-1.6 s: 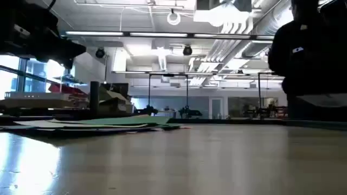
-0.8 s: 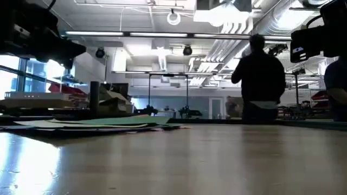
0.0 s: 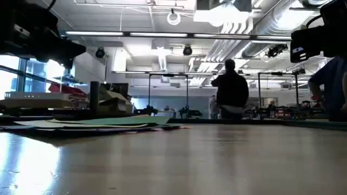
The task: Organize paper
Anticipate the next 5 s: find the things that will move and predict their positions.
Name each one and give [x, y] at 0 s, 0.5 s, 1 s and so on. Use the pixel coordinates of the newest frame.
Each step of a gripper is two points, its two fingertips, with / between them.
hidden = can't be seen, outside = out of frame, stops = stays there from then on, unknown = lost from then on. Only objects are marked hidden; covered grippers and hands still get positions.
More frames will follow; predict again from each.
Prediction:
left gripper: [86, 48]/[85, 50] [86, 48]/[85, 50] [86, 48]/[85, 50] [86, 46]/[85, 48] [87, 39]/[86, 41] [87, 33]/[86, 35] [87, 33]/[86, 35] [87, 33]/[86, 35] [87, 33]/[86, 35] [87, 34]/[86, 36] [89, 36]/[87, 38]
right gripper: outside outside outside [250, 43]/[253, 47] [198, 76]/[203, 83] [147, 109]/[153, 119] [146, 109]/[151, 117] [145, 110]/[149, 114] [156, 105]/[159, 108] [169, 98]/[171, 100] [169, 97]/[171, 100]

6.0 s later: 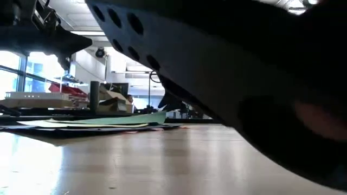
green paper sheet: [115, 120] [115, 120] [121, 119] [157, 112] [222, 113] [282, 135] [294, 146] [307, 153] [326, 142] [331, 140] [336, 140]
right gripper: [158, 107]/[162, 112] [159, 110]/[162, 112] [164, 109]/[167, 111] [193, 91]/[195, 93] [245, 67]/[247, 68] [287, 61]/[290, 62] [312, 109]/[318, 112] [332, 147]/[340, 152] outside outside outside

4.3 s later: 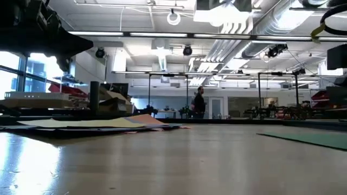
green paper sheet: [330, 140] [334, 140] [338, 140] stops
golden yellow paper sheet: [99, 124] [99, 124] [99, 124] [99, 124] [99, 124] [93, 124] [92, 123] [92, 123] [91, 123] [87, 123] [85, 123]
pale yellow paper sheet: [79, 124] [79, 124] [79, 124] [79, 124] [79, 124] [73, 124] [71, 123] [70, 123] [69, 123] [66, 123] [63, 122]
stack of blue and pink paper: [93, 128] [93, 128] [93, 128] [93, 128] [93, 128] [90, 128] [90, 128] [90, 128] [89, 128] [87, 128] [86, 127]
left gripper: [93, 42]/[92, 45] [93, 42]/[92, 45] [93, 42]/[92, 45] [94, 43]/[93, 46] [94, 44]/[93, 47] [93, 46]/[92, 48] [93, 48]/[92, 51] stops
right gripper: outside outside outside [230, 90]/[233, 92] [161, 99]/[167, 104] [136, 120]/[145, 125] [140, 126]/[143, 129] [138, 120]/[141, 123] [132, 116]/[139, 125] [118, 113]/[132, 125] [112, 112]/[127, 123]

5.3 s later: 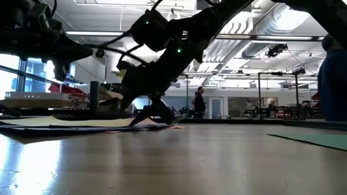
golden yellow paper sheet: [86, 123] [86, 122] [89, 119] [117, 101] [227, 116] [240, 114] [261, 121] [266, 124] [269, 126] [270, 126] [272, 127]
pale yellow paper sheet: [64, 122] [64, 122] [64, 122] [73, 123] stops
right gripper: [117, 114]/[129, 127] [100, 105]/[116, 117] [107, 113]/[109, 116] [166, 82]/[169, 84] [271, 108]/[273, 110] [280, 98]/[282, 100] [297, 101]/[299, 102] [299, 101]/[310, 105] [293, 102]/[308, 107] [275, 105]/[286, 108] [257, 108]/[263, 110]

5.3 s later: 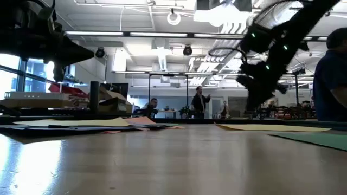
golden yellow paper sheet: [273, 127] [277, 128] [284, 128] [291, 129] stops
right gripper: [247, 109]/[250, 111] [267, 123]/[270, 125] [279, 127]/[282, 129] [289, 128]/[292, 129] outside outside outside outside [290, 74]/[293, 76] [162, 76]/[168, 86] [128, 115]/[138, 124]

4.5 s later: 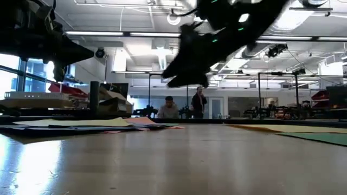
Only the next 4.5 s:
pale yellow paper sheet: [73, 123] [73, 123] [78, 123] [82, 123] [140, 120] [197, 118] [255, 115] [265, 122] [269, 126] [269, 127]
left gripper: [94, 53]/[93, 56] [90, 58]/[89, 61] [86, 91]/[84, 93] [82, 123]/[79, 126] [94, 107]/[91, 109] [105, 90]/[103, 92] [117, 73]/[114, 75] [124, 87]/[122, 90] [149, 102]/[146, 105] [185, 119]/[182, 120]
right gripper: [162, 76]/[168, 86] [128, 115]/[138, 124] [122, 115]/[131, 124] [115, 115]/[125, 123] [169, 106]/[176, 112] [222, 98]/[227, 101] [276, 89]/[279, 90] [289, 82]/[291, 84] [293, 89]/[295, 90] [290, 104]/[294, 105]

